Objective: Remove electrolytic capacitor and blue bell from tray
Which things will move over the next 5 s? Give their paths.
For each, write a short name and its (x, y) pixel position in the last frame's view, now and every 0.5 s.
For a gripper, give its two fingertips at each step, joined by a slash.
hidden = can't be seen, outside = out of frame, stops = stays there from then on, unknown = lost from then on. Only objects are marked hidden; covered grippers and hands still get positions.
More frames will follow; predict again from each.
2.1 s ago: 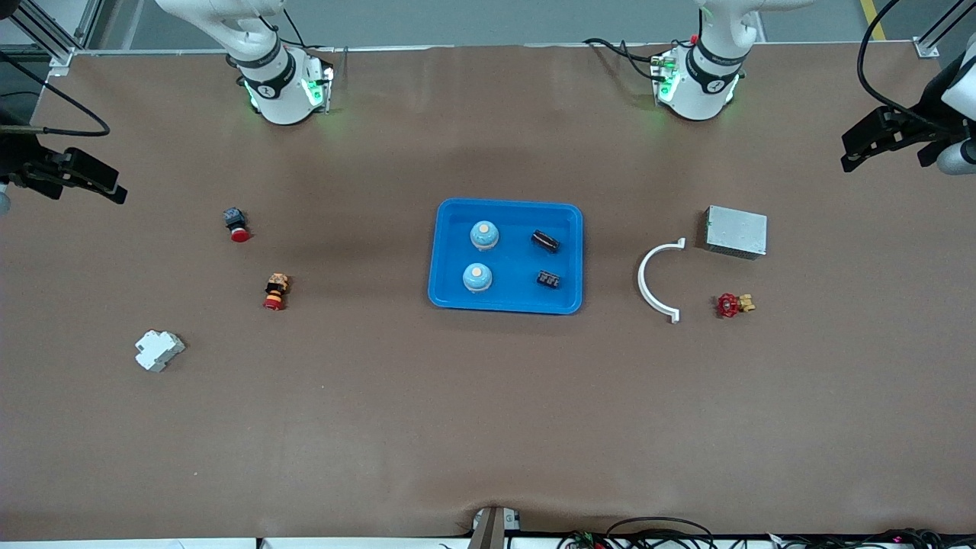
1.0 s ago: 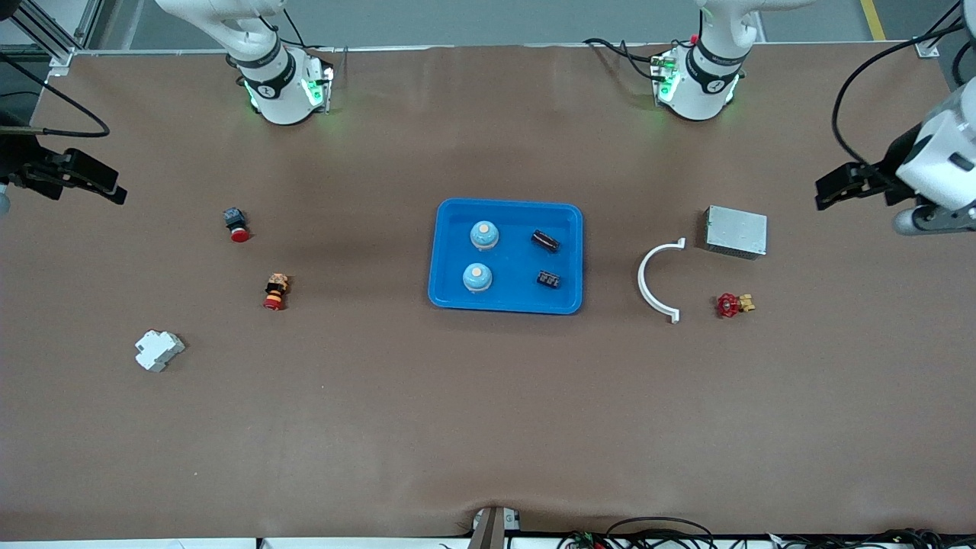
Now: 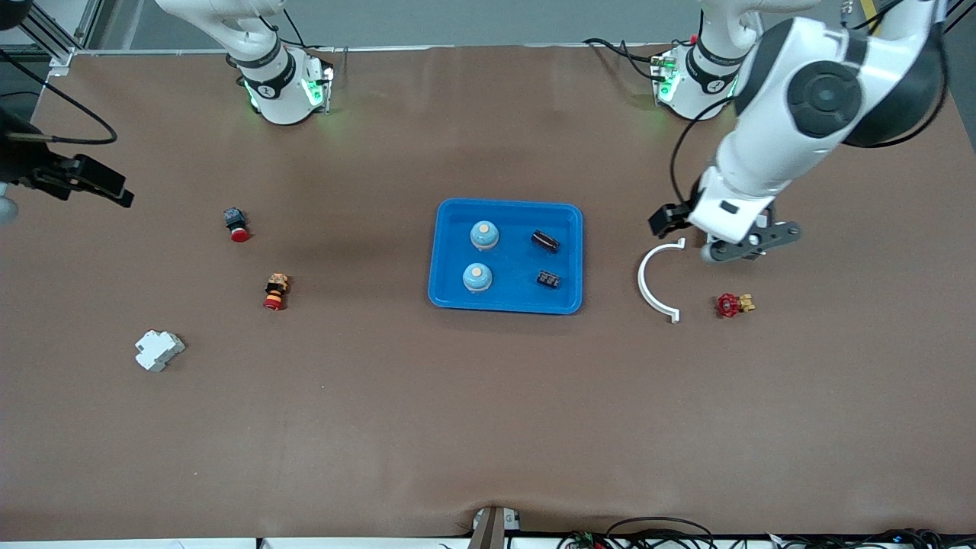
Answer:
robot's left gripper: (661, 234)/(711, 221) (593, 240)/(628, 223) (548, 241)/(575, 221) (535, 251)/(556, 231) (542, 251)/(557, 233) (548, 248)/(557, 237) (571, 261)/(578, 250) (640, 264)/(649, 253) (681, 271)/(689, 260) (692, 281)/(700, 270) (692, 286)/(700, 274)
robot's right gripper: (74, 196)/(131, 202) (206, 213)/(252, 228) (347, 211)/(383, 231) (418, 228)/(450, 252) (441, 249)/(470, 274) (453, 253)/(480, 279) (462, 257)/(488, 283) (463, 261)/(489, 288) (469, 268)/(486, 286) (469, 267)/(486, 285) (411, 254)/(435, 272)

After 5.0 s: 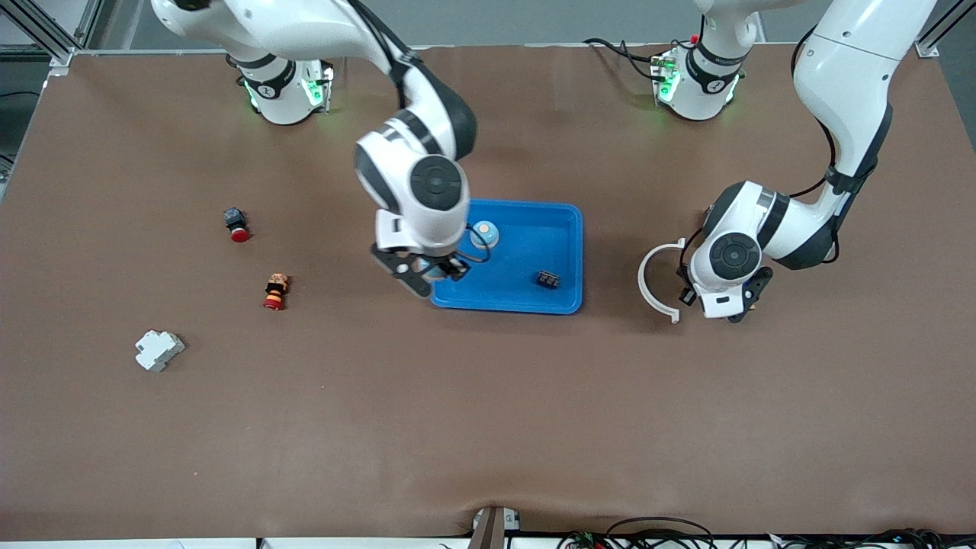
light blue bell: hidden (286, 270) (234, 270) (188, 271) (212, 282) (224, 287) (231, 286) stops
robot's left gripper: (692, 286)/(700, 274) (687, 297)/(707, 268) (697, 299)/(719, 263) (645, 291)/(663, 252) (590, 295)/(603, 255) (561, 289)/(570, 254) (551, 281)/(559, 253) (547, 286)/(554, 258) (545, 286)/(552, 260) (542, 281)/(545, 267) (544, 284)/(547, 271)
robot's right gripper: (422, 253)/(445, 272) (275, 260)/(304, 272) (195, 264)/(224, 270) (172, 269)/(198, 274) (199, 279)/(223, 283) (211, 285)/(234, 290) (218, 283)/(241, 287) (215, 281)/(244, 287) (209, 282)/(243, 289) (169, 282)/(210, 288) (192, 253)/(235, 265)

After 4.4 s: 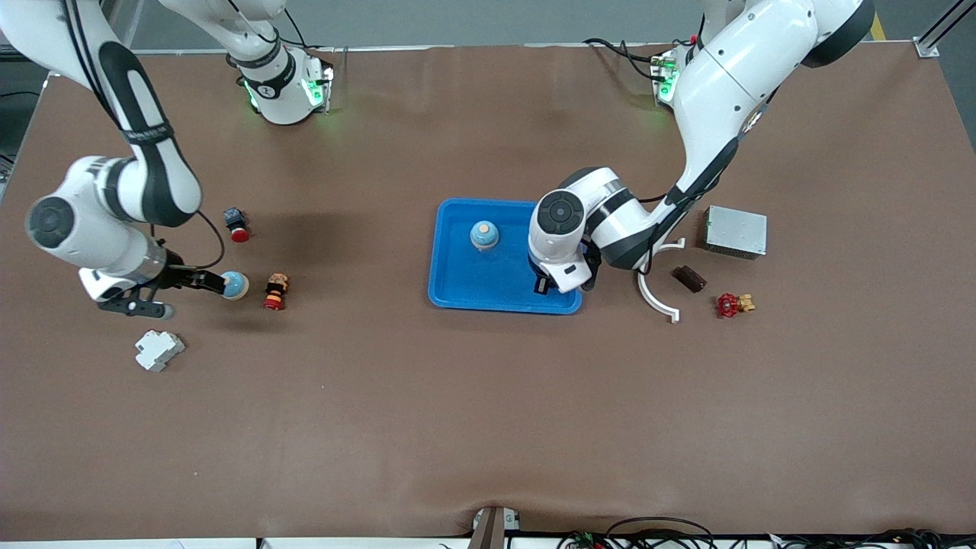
robot's left gripper: (542, 283)/(546, 264) (542, 281)/(545, 269) (551, 287)/(555, 275) (593, 293)/(598, 279) (639, 296)/(645, 283) (703, 309)/(711, 296) (767, 309)/(777, 299) (774, 318)/(785, 309) (779, 317)/(790, 308) (773, 321)/(793, 307) (784, 342)/(820, 318)
robot's right gripper: (181, 284)/(220, 290) (171, 260)/(215, 270) (265, 217)/(307, 235) (341, 186)/(380, 209) (400, 183)/(435, 209) (430, 209)/(462, 235) (449, 215)/(477, 240) (458, 215)/(485, 240) (463, 220)/(488, 245) (470, 228)/(495, 254) (471, 229)/(496, 255)

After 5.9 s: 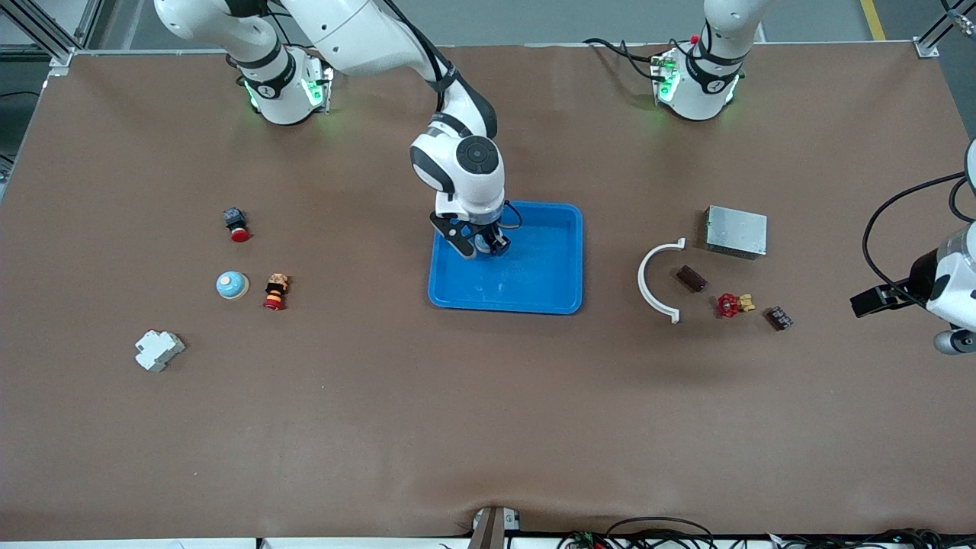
light blue bell: (483, 235) (469, 254) (419, 285) (330, 322) (262, 334) (228, 337) (213, 339) stops
robot's left gripper: (859, 311)/(918, 298) (857, 292)/(921, 287) (847, 286)/(916, 285) (838, 243)/(906, 237) (835, 206)/(904, 202) (835, 193)/(904, 191) (825, 193)/(893, 192) (832, 194)/(900, 192) (830, 194)/(898, 192) (830, 194)/(898, 192) (822, 194)/(889, 193)
robot's right gripper: (476, 233)/(494, 251) (474, 243)/(491, 262) (412, 280)/(435, 297) (304, 328)/(330, 341) (245, 338)/(272, 346) (210, 343)/(237, 348) (199, 344)/(226, 348) (194, 344)/(220, 347) (199, 346)/(225, 349) (200, 347)/(226, 350) (197, 346)/(233, 352)

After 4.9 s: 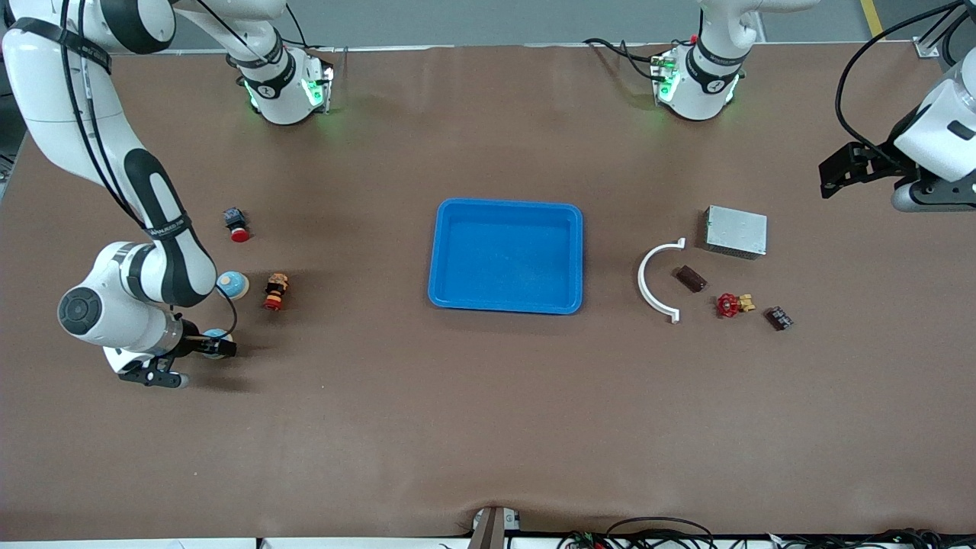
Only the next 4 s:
robot's right gripper: (198, 347)/(231, 352) (197, 346)/(234, 351) (196, 343)/(233, 348) (174, 340)/(215, 343) (158, 329)/(202, 332) (143, 296)/(192, 300) (98, 250)/(154, 255) (64, 218)/(124, 224) (59, 214)/(118, 220)

